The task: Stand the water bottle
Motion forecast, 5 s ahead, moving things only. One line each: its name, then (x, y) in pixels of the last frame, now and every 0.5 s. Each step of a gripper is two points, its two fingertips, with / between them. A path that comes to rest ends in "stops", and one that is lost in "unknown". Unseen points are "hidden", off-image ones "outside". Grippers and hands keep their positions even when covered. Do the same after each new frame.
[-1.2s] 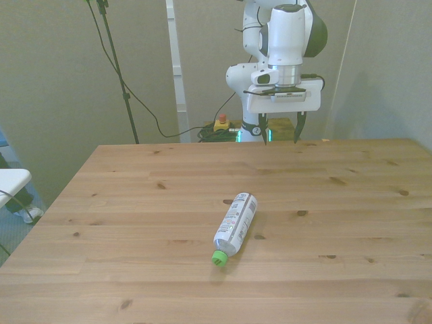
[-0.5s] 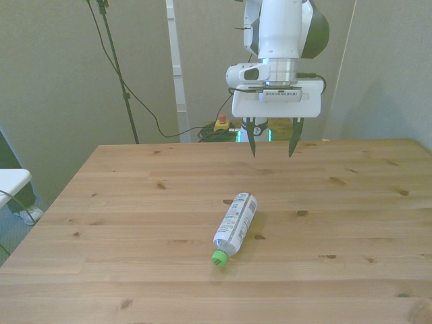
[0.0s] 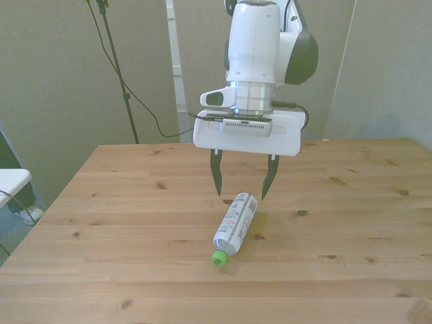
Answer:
white-labeled water bottle with green cap: (235, 226) (235, 226) (235, 226) (235, 226) (237, 224) (240, 222) (243, 220) (269, 211) (292, 188) (302, 207) (311, 226)
white gripper with dark fingers: (219, 196)/(262, 200) (203, 231)/(245, 240) (201, 254)/(241, 265) (200, 260)/(239, 271) (206, 258)/(240, 267) (214, 255)/(240, 262) (222, 252)/(241, 257) (260, 213)/(282, 216) (292, 172)/(313, 177) (302, 189)/(325, 194) (312, 206)/(336, 212)

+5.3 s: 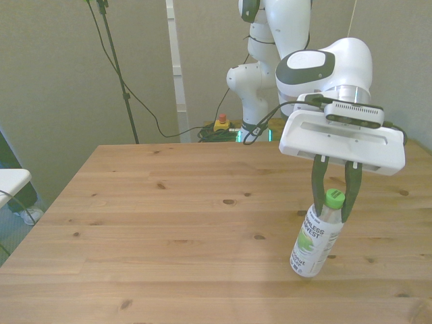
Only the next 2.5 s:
white-labeled water bottle with green cap: (317, 237) (314, 244) (310, 241) (308, 240) stops
white gripper with dark fingers: (318, 217)/(343, 223) (313, 225)/(338, 231) (308, 222)/(332, 227) (305, 209)/(341, 216) (302, 197)/(350, 205) (300, 189)/(355, 198)

